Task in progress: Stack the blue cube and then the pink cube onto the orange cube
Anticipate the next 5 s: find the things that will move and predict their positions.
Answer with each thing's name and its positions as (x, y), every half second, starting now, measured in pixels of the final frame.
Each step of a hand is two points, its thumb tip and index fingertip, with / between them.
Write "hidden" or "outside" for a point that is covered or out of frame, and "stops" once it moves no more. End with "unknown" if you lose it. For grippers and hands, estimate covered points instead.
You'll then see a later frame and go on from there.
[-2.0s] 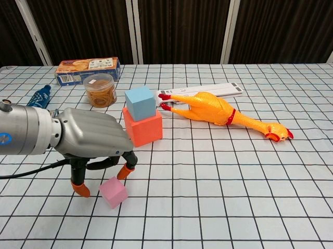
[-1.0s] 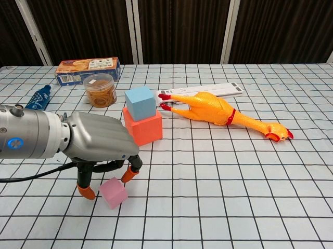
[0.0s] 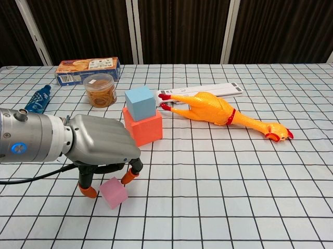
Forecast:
pink cube: (113, 192) (114, 192) (115, 191) (121, 166) (140, 127) (143, 97) (133, 72) (126, 75) (132, 81) (141, 82) (144, 82)
silver robot hand with orange fingertips: (95, 197)/(123, 183) (99, 193)/(121, 183) (101, 193)/(121, 182) (107, 168)/(127, 157) (125, 128)/(146, 115) (128, 99)/(148, 85) (119, 74)/(137, 61) (114, 76)/(131, 64) (121, 82)/(137, 71) (130, 83)/(146, 72) (132, 83)/(149, 72)

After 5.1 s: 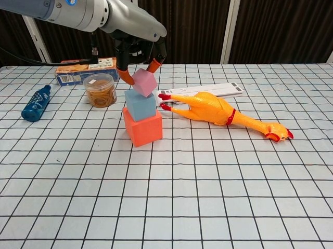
pink cube: (144, 82) (142, 84) (139, 82) (141, 82) (134, 80) (137, 84) stops
silver robot hand with orange fingertips: (133, 84)/(149, 72) (130, 85)/(147, 74) (129, 84)/(144, 72) (130, 83)/(146, 72) (122, 80)/(138, 70) (125, 85)/(142, 74) (125, 85)/(143, 74) (129, 83)/(146, 73) stops

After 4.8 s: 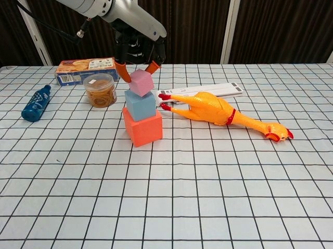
pink cube: (140, 82) (136, 84) (138, 85) (138, 86) (139, 85) (137, 84) (137, 85) (135, 84) (133, 83) (134, 85) (135, 86)
silver robot hand with orange fingertips: (130, 81)/(147, 73) (125, 83)/(142, 74) (127, 85)/(144, 75) (127, 85)/(144, 76) (129, 84)/(145, 74) (126, 83)/(143, 74) (125, 85)/(142, 74) (123, 84)/(140, 74) (120, 85)/(137, 73) (122, 85)/(140, 75) (124, 86)/(146, 77)

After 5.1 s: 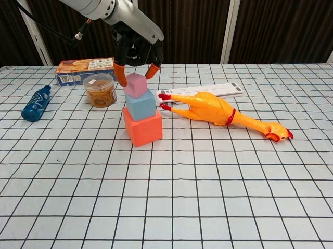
silver robot hand with orange fingertips: (124, 86)/(147, 78) (123, 76)/(151, 67) (100, 68)/(130, 59) (92, 81)/(124, 71) (93, 88)/(125, 77) (96, 90)/(127, 80) (98, 92)/(130, 81) (101, 93)/(134, 83) (104, 93)/(136, 82) (106, 92)/(137, 81) (101, 87)/(133, 75)

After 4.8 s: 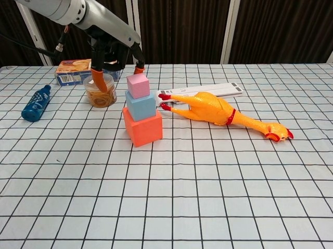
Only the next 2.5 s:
silver robot hand with orange fingertips: (105, 91)/(136, 80) (97, 80)/(128, 69) (21, 75)/(59, 52) outside outside outside

